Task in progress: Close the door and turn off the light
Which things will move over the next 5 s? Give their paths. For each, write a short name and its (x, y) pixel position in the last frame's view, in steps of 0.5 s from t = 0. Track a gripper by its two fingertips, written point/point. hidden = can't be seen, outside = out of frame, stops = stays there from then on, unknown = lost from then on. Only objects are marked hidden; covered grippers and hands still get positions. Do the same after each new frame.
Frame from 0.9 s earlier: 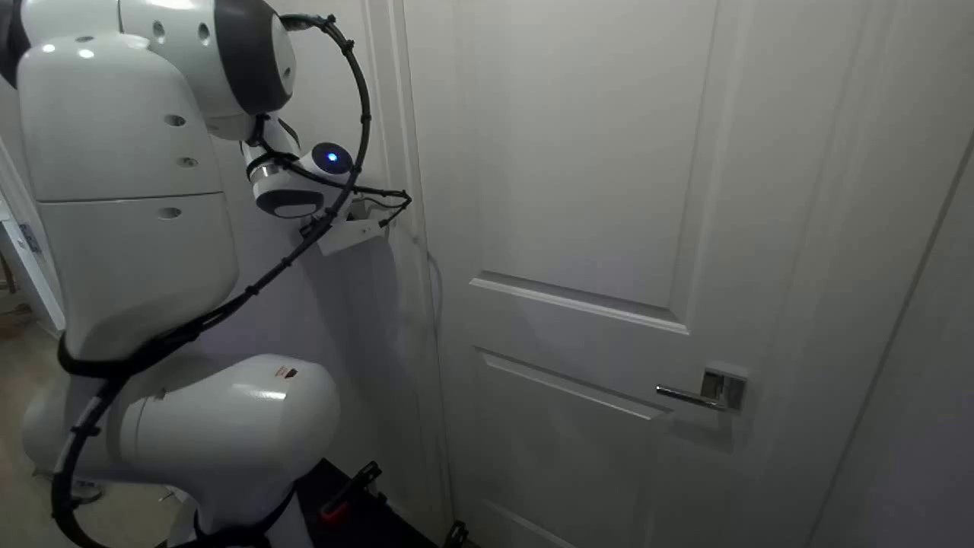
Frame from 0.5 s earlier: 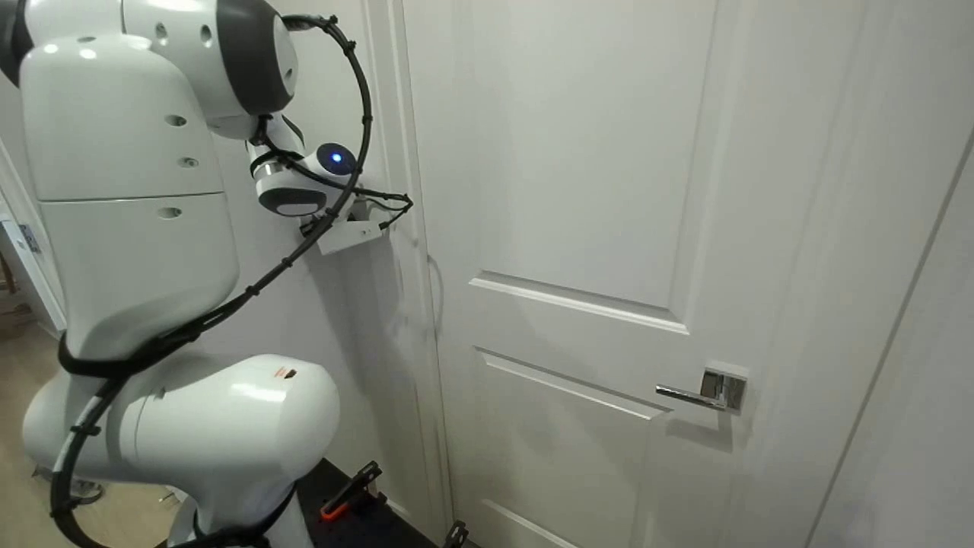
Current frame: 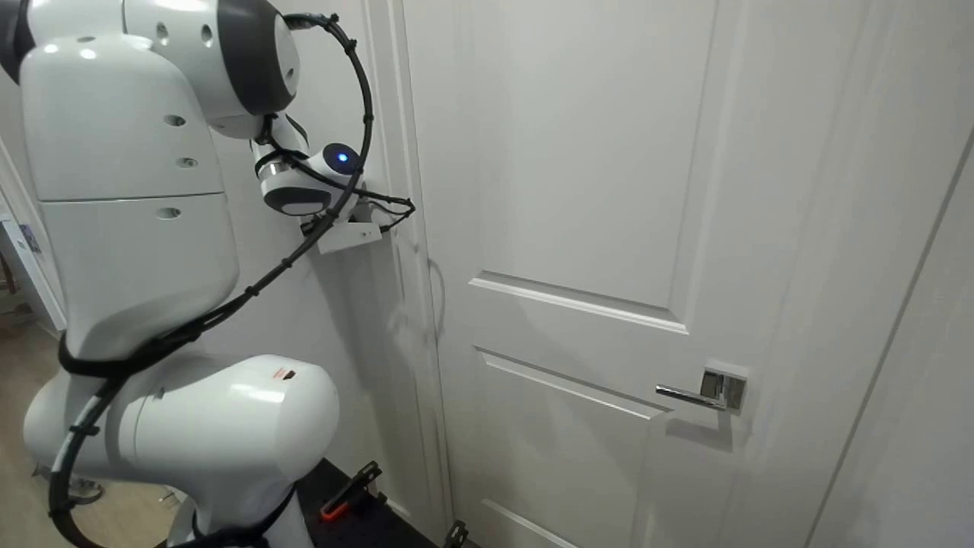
gripper: (327, 240)/(327, 240) (326, 247)/(326, 247) (325, 235)/(325, 235) (323, 229)/(323, 230) (316, 234)/(316, 234) (313, 237)/(313, 237) (314, 237)/(314, 237) (320, 266)/(320, 266) (327, 273)/(326, 273) (359, 238)/(337, 236) (388, 211)/(334, 201)

